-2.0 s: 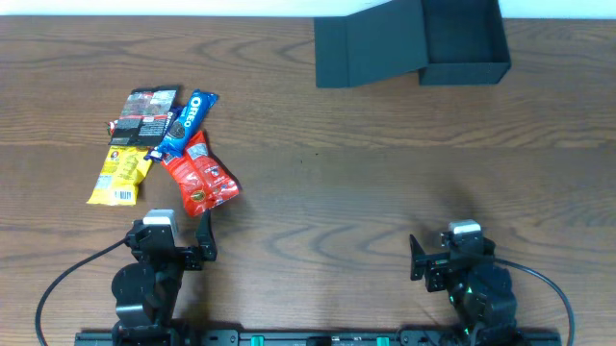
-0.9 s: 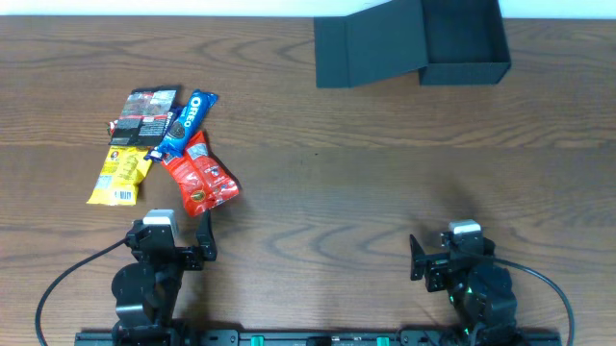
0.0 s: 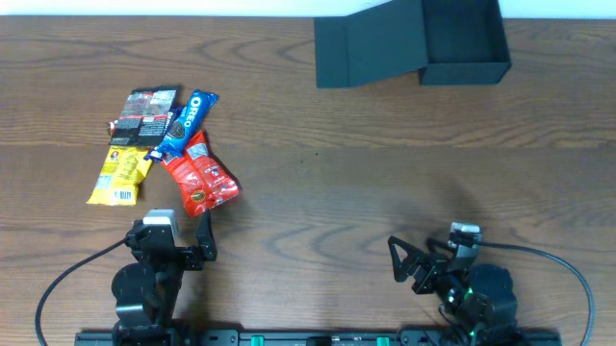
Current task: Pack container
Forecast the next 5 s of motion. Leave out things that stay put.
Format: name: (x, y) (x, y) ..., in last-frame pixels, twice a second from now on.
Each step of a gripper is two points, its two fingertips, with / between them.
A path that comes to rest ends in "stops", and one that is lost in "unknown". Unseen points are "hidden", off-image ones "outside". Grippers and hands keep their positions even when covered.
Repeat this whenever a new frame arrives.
dark green box with hinged lid: (418, 44) (418, 44) (418, 44) (418, 44) (418, 44) (416, 55) (413, 69) (411, 74) (410, 75) (399, 85) (365, 110)
robot's right gripper: (392, 241)/(427, 242) (380, 229)/(407, 226) (401, 134)/(443, 138) (436, 39)/(480, 41) (443, 34)/(486, 35) (436, 79)/(477, 79) (423, 95)/(463, 94) (440, 91)/(476, 69) (430, 123)/(462, 98) (422, 126)/(431, 120) (333, 137)/(333, 137)

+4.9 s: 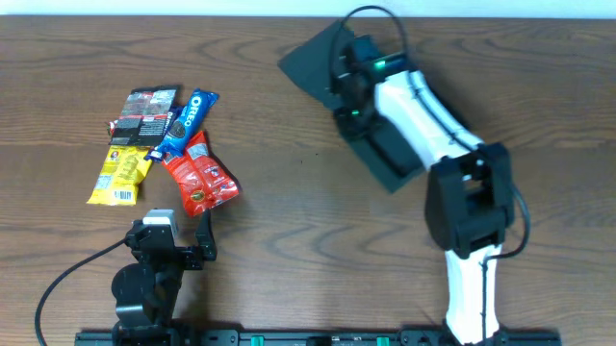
dark green box with hinged lid: (373, 106) (332, 126) (336, 123) (335, 122) (335, 122) (338, 122) (337, 125) (333, 122) (330, 121) stops
robot's right gripper: (350, 135)/(352, 134) (290, 142)/(290, 142) (290, 128)/(290, 128) (264, 129)/(309, 128) (378, 107)/(427, 108) (382, 148)/(393, 148) (381, 147)/(389, 146) (385, 146)/(385, 146) (373, 145)/(373, 145) (351, 133)/(395, 135) (377, 51)/(434, 45)

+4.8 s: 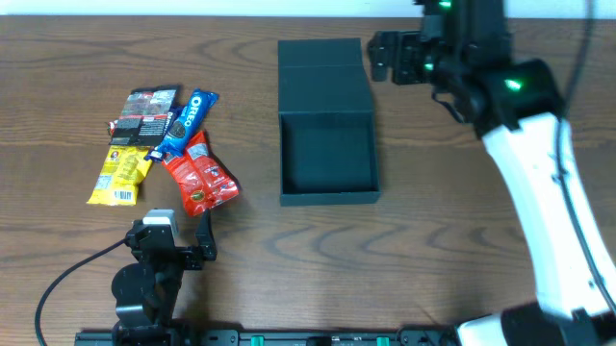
blue Oreo pack: (188, 123) (188, 123) (188, 123) (188, 123) (188, 123) (188, 123) (188, 123) (188, 123) (191, 123) (193, 124) (199, 102)
robot's left gripper: (159, 211)/(207, 213) (159, 211)/(207, 213) (203, 206)/(233, 213) (194, 194)/(219, 199) (168, 156)/(208, 148) (151, 92)/(199, 98) (175, 103)/(214, 117) (180, 109)/(214, 122) (180, 116)/(208, 126) (180, 119)/(204, 127) (184, 119)/(201, 125)
robot's right gripper: (369, 47)/(423, 46) (380, 81)/(436, 72) (381, 85)/(436, 70) (380, 79)/(435, 62) (377, 47)/(432, 13) (389, 51)/(441, 12) (388, 54)/(439, 18) (387, 57)/(439, 24) stops

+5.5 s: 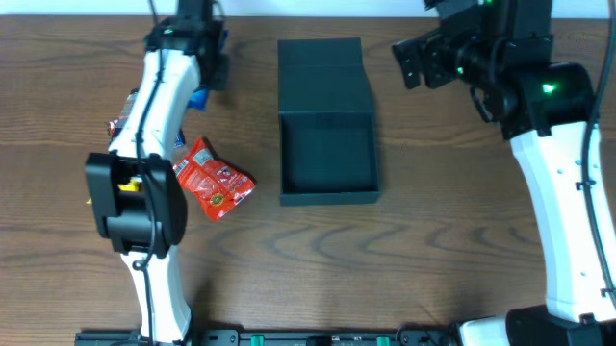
blue Oreo pack: (206, 70) (278, 106) (350, 141) (359, 152) (368, 164) (366, 160) (364, 156) (358, 152) (355, 153) stops
robot's left gripper: (199, 69)/(218, 74) (311, 114)/(329, 115) (344, 140)/(362, 137) (364, 163)/(382, 162) (360, 162)/(378, 160) (358, 157)/(377, 156) (359, 149)/(378, 148) (348, 145)/(367, 144) (339, 143)/(378, 140) (326, 150)/(327, 149) (343, 159)/(343, 159)
robot's right gripper: (398, 47)/(453, 23) (482, 40)/(540, 36) (497, 64)/(552, 53) (492, 65)/(546, 53) stops

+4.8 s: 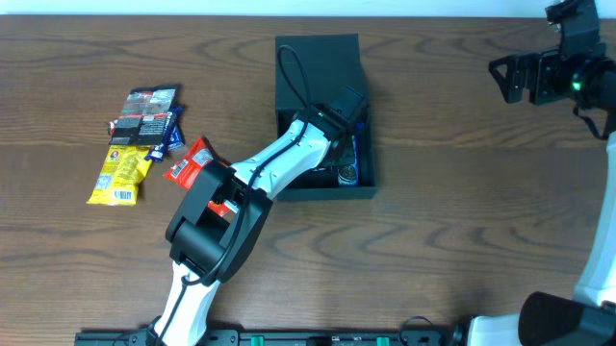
dark green box with hinged lid: (324, 118) (328, 119) (329, 120) (329, 120) (327, 119) (325, 120) (323, 122) (320, 124) (313, 130) (307, 127) (305, 123)
robot's left gripper: (335, 158)/(336, 158) (352, 158)/(353, 158) (336, 142)/(336, 141) (342, 134)/(343, 134) (349, 141)/(350, 141) (350, 141)/(350, 141) (333, 153)/(333, 153) (324, 161)/(325, 161) (343, 172)/(344, 172) (332, 168)/(333, 168) (322, 140)/(323, 140)
robot's right gripper: (490, 65)/(543, 53) (490, 65)/(543, 53) (456, 123)/(456, 123) (389, 156)/(389, 156) (382, 160)/(382, 160) (371, 162)/(371, 162) (372, 155)/(372, 155) (374, 146)/(374, 146) (362, 143)/(362, 143) (367, 155)/(367, 155) (373, 174)/(373, 174)

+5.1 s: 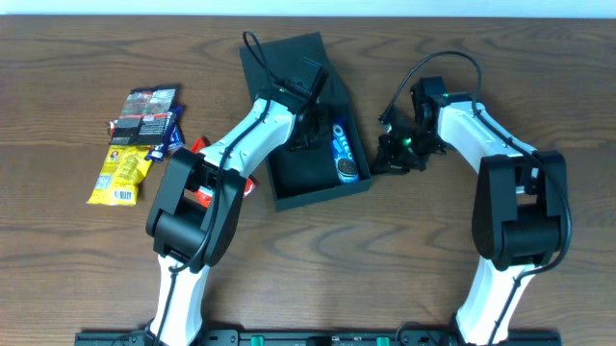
robot's left gripper: (323, 137)/(324, 137) (327, 129)/(328, 129) (325, 131)/(326, 131) (235, 87)/(236, 86) (239, 132)/(240, 132) (265, 133)/(265, 133) (268, 129)/(269, 129) (269, 131)/(270, 131) (222, 78)/(223, 78) (152, 91)/(169, 88) (144, 94)/(174, 97)
robot's right gripper: (373, 173)/(373, 173) (364, 180)/(364, 180) (361, 180)/(361, 180) (377, 149)/(377, 149) (377, 137)/(377, 137) (363, 150)/(363, 150) (363, 160)/(363, 160) (365, 161)/(365, 161) (388, 119)/(388, 119) (391, 108)/(391, 108) (394, 102)/(394, 102)

